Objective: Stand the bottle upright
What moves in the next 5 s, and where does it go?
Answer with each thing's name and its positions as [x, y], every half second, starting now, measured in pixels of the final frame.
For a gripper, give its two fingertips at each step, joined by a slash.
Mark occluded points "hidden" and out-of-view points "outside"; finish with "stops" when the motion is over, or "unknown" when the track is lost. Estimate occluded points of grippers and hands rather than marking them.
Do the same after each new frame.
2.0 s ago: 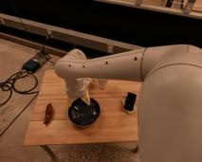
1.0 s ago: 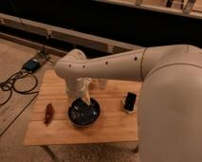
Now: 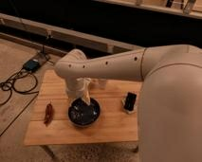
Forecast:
robot's right gripper: [70, 106]/[90, 104] [70, 106]/[90, 104] [73, 102]/[92, 100] [77, 96]/[95, 94] [78, 92]/[94, 90] [76, 91]/[92, 90] [73, 91]/[88, 90] [73, 91]/[88, 90] [79, 89]/[94, 88] [86, 89]/[101, 89] [87, 88]/[102, 89]

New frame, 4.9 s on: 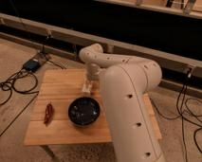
robot's right gripper: [88, 88]/[103, 89] [83, 91]/[98, 92] [79, 93]/[94, 93] [83, 93]/[98, 92] [88, 91]/[103, 91] [91, 91]/[106, 90] [87, 92]/[101, 88] [84, 91]/[98, 86] [84, 88]/[97, 82] [84, 85]/[97, 80] [84, 85]/[97, 80]

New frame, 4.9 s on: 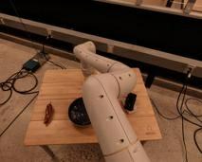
clear plastic bottle with white cap: hidden [93, 82] [93, 82] [93, 82] [91, 82] [87, 79] [85, 77] [91, 76] [98, 74] [101, 74] [101, 72]
robot's right gripper: [84, 85]/[97, 80] [84, 85]/[96, 79] [82, 84]/[95, 78] [85, 85]/[95, 80] [88, 81]/[89, 81] [85, 79]/[86, 78] [83, 77]/[84, 77] [87, 76]/[88, 75] [96, 75]/[96, 74] stops

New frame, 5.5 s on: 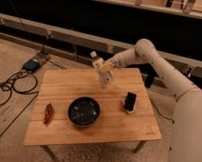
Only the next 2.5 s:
clear plastic bottle with white cap: [102, 69] [109, 73] [116, 77] [118, 81] [119, 83] [118, 83]
robot's right gripper: [100, 69]/[100, 68] [108, 73]/[108, 72] [116, 77]/[116, 76] [117, 80]/[117, 79] [119, 81]/[119, 81] [118, 82]/[118, 81]

